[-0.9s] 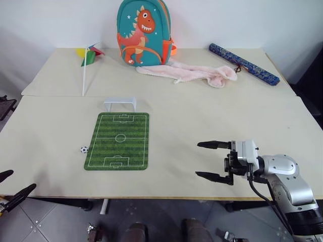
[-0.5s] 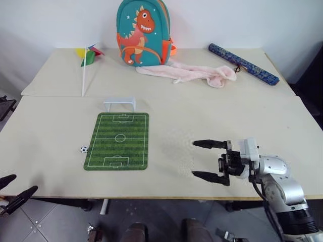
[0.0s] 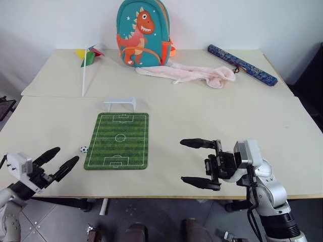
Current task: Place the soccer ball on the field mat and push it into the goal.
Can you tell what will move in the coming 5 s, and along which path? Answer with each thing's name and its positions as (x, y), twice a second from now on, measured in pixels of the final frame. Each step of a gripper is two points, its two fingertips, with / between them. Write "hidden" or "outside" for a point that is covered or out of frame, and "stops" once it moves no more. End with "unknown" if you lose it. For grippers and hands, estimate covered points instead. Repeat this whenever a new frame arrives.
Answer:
small black and white soccer ball: (84, 150) (82, 150) (80, 148) (92, 152) (108, 156) (118, 159) stops
left gripper: (60, 148)/(79, 157) (76, 141)/(92, 152) (79, 144)/(87, 149) (93, 148)/(98, 154) (110, 152)/(113, 160) (121, 154)/(122, 163) (119, 153)/(121, 166) (113, 155)/(114, 168) (116, 164)/(116, 172) (119, 172)/(119, 176) (124, 162)/(124, 166)
right gripper: (180, 142)/(181, 178) (180, 143)/(179, 176) (181, 143)/(179, 176) (182, 148)/(181, 182) (183, 154)/(184, 189) (182, 159)/(185, 194) (182, 159)/(184, 194) (182, 159)/(184, 194) (182, 152)/(181, 183) (183, 145)/(178, 173) (181, 143)/(175, 170)

